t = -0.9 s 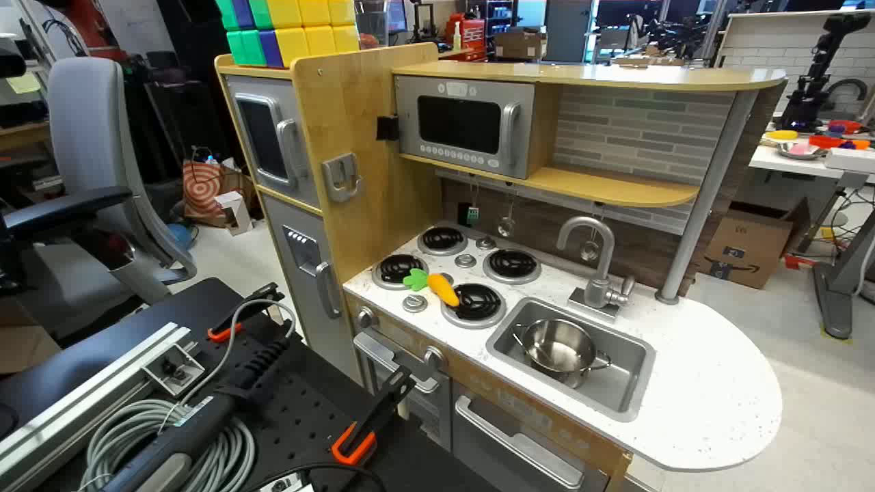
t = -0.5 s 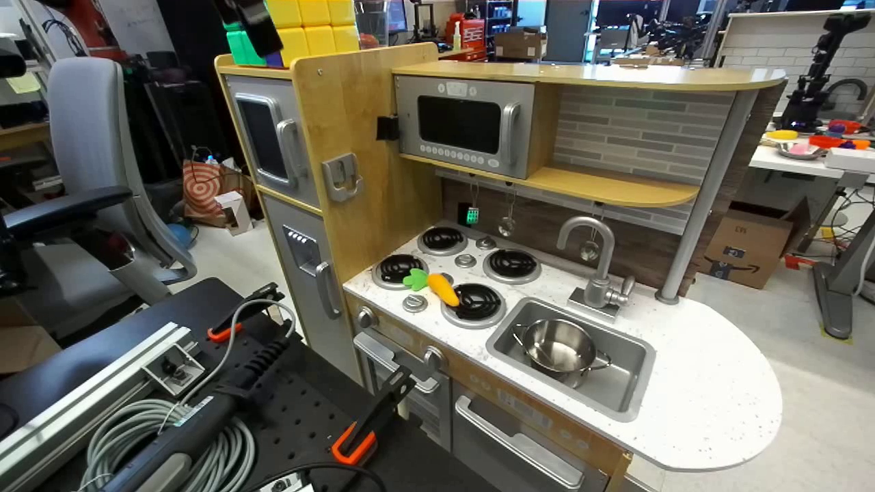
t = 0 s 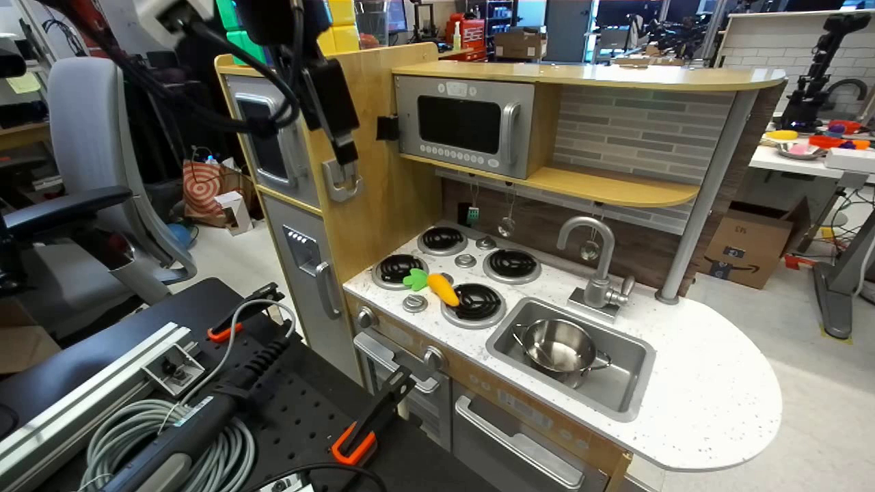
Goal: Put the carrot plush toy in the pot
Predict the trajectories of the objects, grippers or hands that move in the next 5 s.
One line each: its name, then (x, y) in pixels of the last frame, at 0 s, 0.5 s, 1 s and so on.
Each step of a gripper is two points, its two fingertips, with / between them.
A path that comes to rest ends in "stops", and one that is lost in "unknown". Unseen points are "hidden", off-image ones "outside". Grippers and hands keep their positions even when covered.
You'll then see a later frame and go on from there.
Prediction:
gripper: (348, 160)/(320, 129) (367, 188)/(336, 163) (394, 202)/(337, 193) (432, 195)/(358, 209) (434, 192)/(361, 206) (434, 213)/(376, 218) (439, 226)/(393, 226) (442, 230)/(398, 231) (474, 222)/(422, 231) (472, 231)/(420, 238) (468, 240)/(417, 248)

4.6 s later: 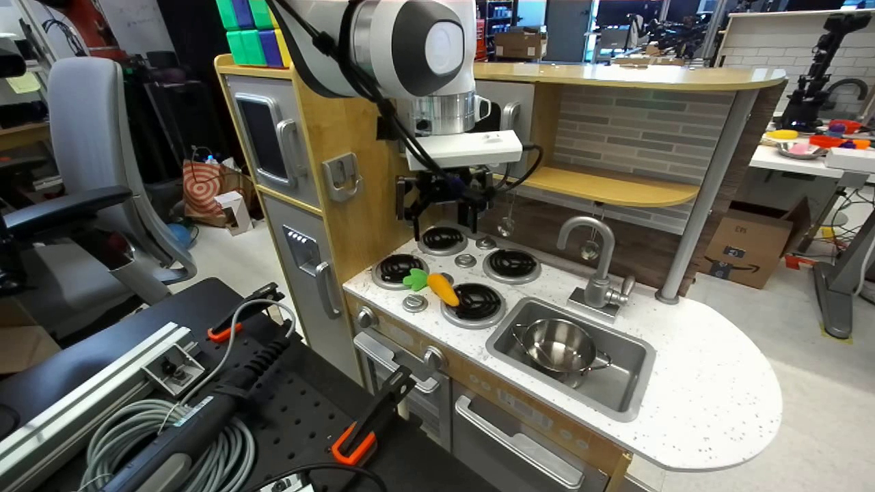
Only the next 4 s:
orange carrot plush toy: (433, 286) (433, 286) (433, 286) (433, 286) (436, 287) (448, 285) (510, 293) (555, 301) (562, 332)
gripper: (472, 231)/(420, 239) (461, 252)/(410, 259) (429, 292)/(385, 300) (445, 272)/(406, 282) (459, 280)/(426, 288) (453, 285)/(442, 287) (499, 287)/(494, 288) (576, 302)/(569, 302) (580, 297)/(553, 296)

